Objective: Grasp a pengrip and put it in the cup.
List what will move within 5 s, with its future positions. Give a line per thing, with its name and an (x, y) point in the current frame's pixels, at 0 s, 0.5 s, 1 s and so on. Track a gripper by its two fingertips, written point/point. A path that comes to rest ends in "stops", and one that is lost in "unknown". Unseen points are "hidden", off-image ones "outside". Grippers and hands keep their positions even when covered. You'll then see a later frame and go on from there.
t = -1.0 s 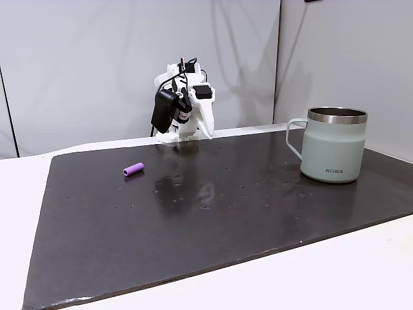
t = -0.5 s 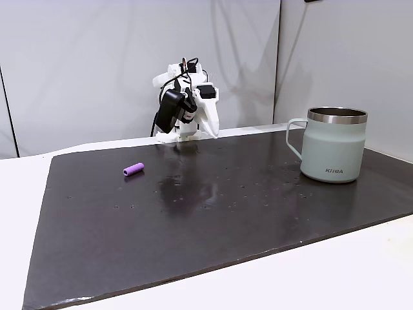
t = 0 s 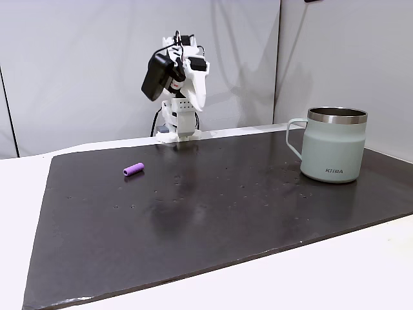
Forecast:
purple pen grip: (134, 169) (134, 169) (134, 169) (134, 169) (134, 169) (134, 169) (134, 169) (134, 169) (134, 169) (132, 164) (161, 139)
white robot gripper: (201, 110)/(199, 110) (177, 74)/(175, 75) (150, 90)/(146, 89) (131, 111)/(123, 110) (127, 136)/(118, 132) (123, 151)/(115, 144) (122, 164)/(114, 154) (126, 173)/(120, 163) (132, 174)/(127, 166) (132, 168)/(129, 162) (160, 141)/(156, 137)

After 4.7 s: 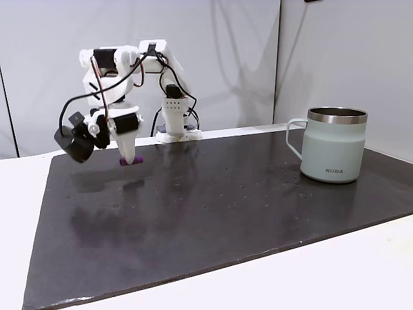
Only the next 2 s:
purple pen grip: (132, 160) (180, 125) (228, 90) (275, 63) (320, 69)
white robot gripper: (130, 163)/(128, 158) (179, 127)/(175, 123) (228, 90)/(222, 88) (276, 62)/(268, 62) (322, 68)/(312, 69)

